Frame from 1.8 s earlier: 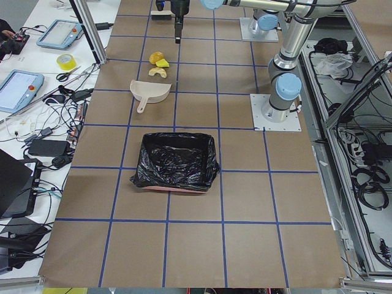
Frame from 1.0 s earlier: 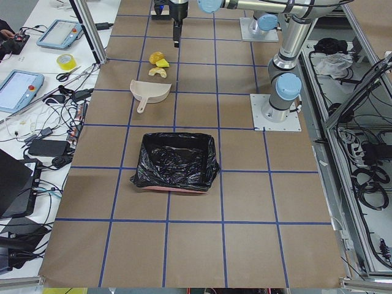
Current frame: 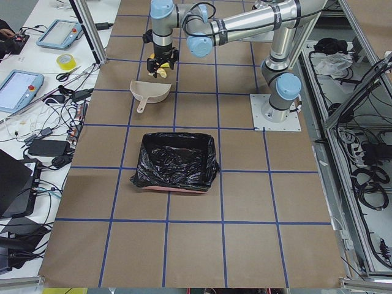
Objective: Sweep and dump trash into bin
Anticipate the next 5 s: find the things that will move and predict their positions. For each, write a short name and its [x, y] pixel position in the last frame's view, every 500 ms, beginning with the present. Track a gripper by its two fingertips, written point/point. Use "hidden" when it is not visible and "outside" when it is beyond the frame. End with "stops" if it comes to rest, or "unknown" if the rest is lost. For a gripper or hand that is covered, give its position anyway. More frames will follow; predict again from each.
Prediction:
robot's left gripper: [155, 78]/[171, 70] [147, 88]/[165, 86] [141, 98]/[159, 96] [141, 102]/[157, 102] [138, 102]/[153, 104] [138, 104]/[151, 106] [141, 106]/[147, 106] [141, 104]/[147, 104] stops
robot's right gripper: outside [187, 2]/outside [185, 8]/[183, 1] [184, 12]/[183, 4] [183, 13]/[182, 7] [183, 13]/[182, 8] [182, 14]/[181, 9] [182, 13]/[181, 9] [182, 13]/[181, 11] [181, 12]/[181, 10] [177, 12]/[177, 10]

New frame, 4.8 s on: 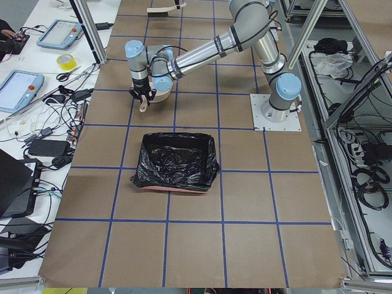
beige brush with black bristles: [164, 10] [165, 22] [167, 33] [169, 42] [170, 48] [169, 54] [167, 60] [169, 67] [172, 75] [173, 78] [174, 79]
robot's right gripper: [178, 10]/[178, 8] [177, 21]/[178, 19] [180, 33]/[181, 30] [183, 44]/[184, 41] [187, 51]/[188, 48] [188, 58]/[189, 56] [182, 66]/[184, 64] [181, 70]/[183, 67] [183, 77]/[184, 74] [185, 83]/[186, 80] [184, 83]/[186, 81]

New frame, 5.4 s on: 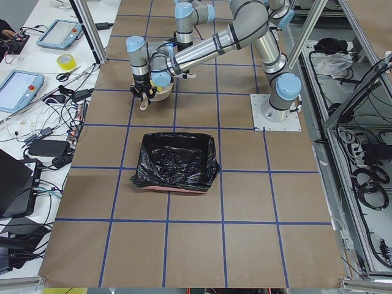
beige brush with black bristles: [174, 75] [170, 63] [166, 51] [161, 46] [156, 48] [151, 49] [151, 54] [152, 59] [154, 63] [157, 68] [160, 72]
robot's right gripper: [185, 79]/[187, 77] [184, 73]/[186, 71] [180, 59]/[182, 56] [176, 48]/[177, 45] [168, 52]/[169, 49] [163, 52]/[164, 49] [163, 54]/[163, 51] [165, 59]/[165, 56] [169, 64]/[169, 61] [173, 71]/[174, 68] [176, 74]/[177, 71]

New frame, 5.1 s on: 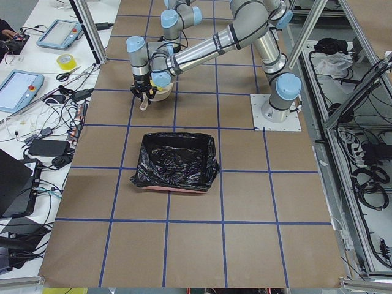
beige dustpan: [153, 91] [153, 91] [153, 91] [153, 90] [153, 87] [153, 82] [154, 77] [158, 89] [164, 111] [170, 133] [171, 146]
beige brush with black bristles: [160, 73] [165, 75] [169, 77] [166, 63] [163, 47] [163, 30] [162, 12] [162, 7] [162, 8] stops
yellow sponge piece: [156, 88] [156, 88] [156, 87] [155, 86] [156, 82] [157, 74] [158, 67] [163, 79] [171, 100] [178, 122] hidden
pale curved croissant: [151, 91] [151, 91] [151, 91] [151, 90] [151, 89] hidden hidden hidden hidden [159, 141] [158, 144]
robot's left gripper: [143, 103]/[149, 104] [143, 103]/[149, 104] [143, 103]/[149, 104] [143, 103]/[149, 103] [143, 101]/[149, 102] [146, 98]/[152, 97] [150, 91]/[157, 91] [157, 105]/[164, 105] [166, 136]/[175, 136] [169, 160]/[178, 160] [170, 177]/[180, 176]
robot's right gripper: [176, 74]/[177, 71] [180, 77]/[181, 75] [181, 78]/[182, 75] [181, 69]/[182, 66] [176, 52]/[177, 48] [172, 26]/[173, 23] [175, 10]/[175, 7] [177, 5]/[178, 3] [178, 9]/[179, 7] stops

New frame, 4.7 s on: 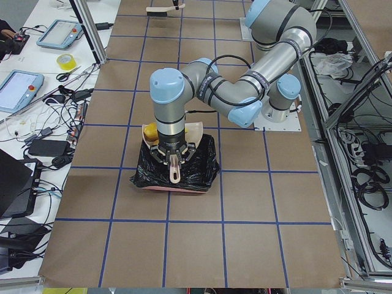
beige dustpan: [173, 141] [170, 149] [168, 158] [166, 162] [162, 152] [158, 135] [154, 114] [150, 97] [148, 85] [151, 87] [152, 88]
round orange-brown bun: [153, 131] hidden hidden hidden hidden [161, 150] stops
yellow sponge piece: [181, 130] hidden hidden hidden hidden [175, 176] stops
pale curved croissant: [159, 141] [158, 145] [157, 149] [157, 153] [162, 156] [166, 158] stops
robot's left gripper: [170, 167]/[179, 166] [170, 181]/[180, 180] [159, 178]/[169, 178] [150, 171]/[160, 171] [141, 165]/[151, 166] [136, 146]/[144, 148] [130, 112]/[137, 114] [136, 99]/[142, 100] [142, 99]/[148, 99] [144, 101]/[150, 100] [146, 101]/[152, 101]
robot's right gripper: [177, 10]/[177, 8] [177, 10]/[177, 8] [177, 11]/[177, 9] [176, 12]/[176, 10] [176, 12]/[176, 10] [176, 13]/[176, 10] [174, 6]/outside outside outside outside outside

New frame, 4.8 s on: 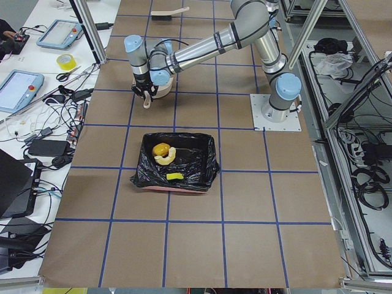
robot's left gripper: [146, 101]/[152, 101] [144, 103]/[151, 103] [140, 103]/[154, 103] [143, 90]/[157, 90] [155, 70]/[170, 69] [167, 62]/[181, 58] [178, 58]/[188, 49] [182, 54]/[184, 41] [180, 53]/[180, 40] [182, 54]/[181, 41] [184, 54]/[182, 41]

